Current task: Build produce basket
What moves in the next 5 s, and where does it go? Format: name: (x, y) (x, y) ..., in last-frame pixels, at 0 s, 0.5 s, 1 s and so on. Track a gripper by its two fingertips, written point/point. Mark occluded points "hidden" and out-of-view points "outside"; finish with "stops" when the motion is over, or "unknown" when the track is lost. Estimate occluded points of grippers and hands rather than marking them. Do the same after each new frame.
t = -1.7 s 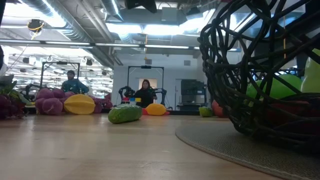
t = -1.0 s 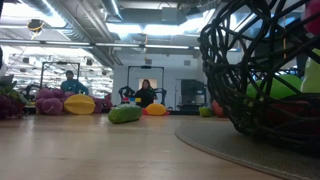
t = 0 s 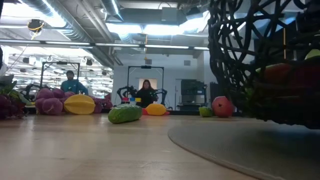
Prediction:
black wicker basket: (293, 50) (283, 60) (275, 67) (273, 67) (270, 67) (271, 67) (273, 65) (273, 66) (271, 67) (269, 67) (273, 61)
round woven placemat: (270, 147) (266, 147) (263, 148) (262, 148) (260, 149) (260, 149) (261, 149) (258, 149) (255, 150) stops
round red fruit: hidden hidden hidden hidden hidden hidden (299, 75) (298, 72) (296, 68) (292, 67) hidden
robot's right gripper: outside outside outside outside outside outside (317, 45)/outside (310, 46)/outside (297, 39)/(309, 66) (299, 43)/(314, 70) (297, 39)/(315, 73)

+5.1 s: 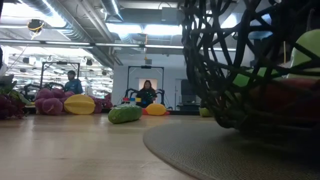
black wicker basket: (274, 60) (262, 66) (260, 67) stops
robot's left gripper: outside outside outside outside (153, 14)/outside (125, 52)/(144, 43) (129, 91)/(148, 82) (129, 103)/(148, 96) (131, 116)/(151, 110) (136, 115)/(156, 108) (135, 119)/(154, 113)
robot's right gripper: (296, 37)/(314, 72) (280, 26)/(302, 64) (266, 11)/(277, 40) outside/(250, 8) outside outside/(238, 2) outside/(237, 2) stops

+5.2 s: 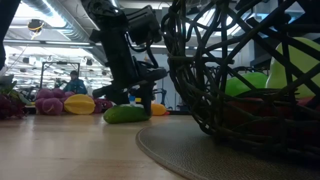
green cucumber: (127, 114) (124, 97) (122, 80) hidden hidden hidden (224, 8) (234, 26) (244, 45) (245, 54) (241, 55)
robot's left gripper: (135, 119)/(150, 115) (136, 115)/(144, 113) (138, 82)/(145, 77) (162, 3)/outside outside outside outside outside (292, 10)/outside outside outside
robot's right gripper: outside/(237, 1) outside/(237, 1) outside/(237, 1) outside outside outside outside outside outside outside outside

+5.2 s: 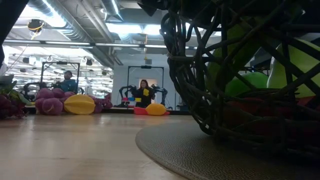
green cucumber: (239, 56) (238, 56) (238, 56) (238, 56) (238, 56) (256, 68) (260, 71) stops
robot's left gripper: outside outside outside outside outside outside outside outside (186, 17)/(195, 1) (143, 36)/(155, 27) (78, 11)/(97, 2)

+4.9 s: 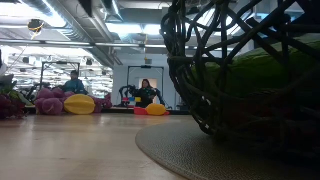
robot's left gripper: (94, 16)/(110, 6) outside outside outside outside outside outside outside outside outside outside

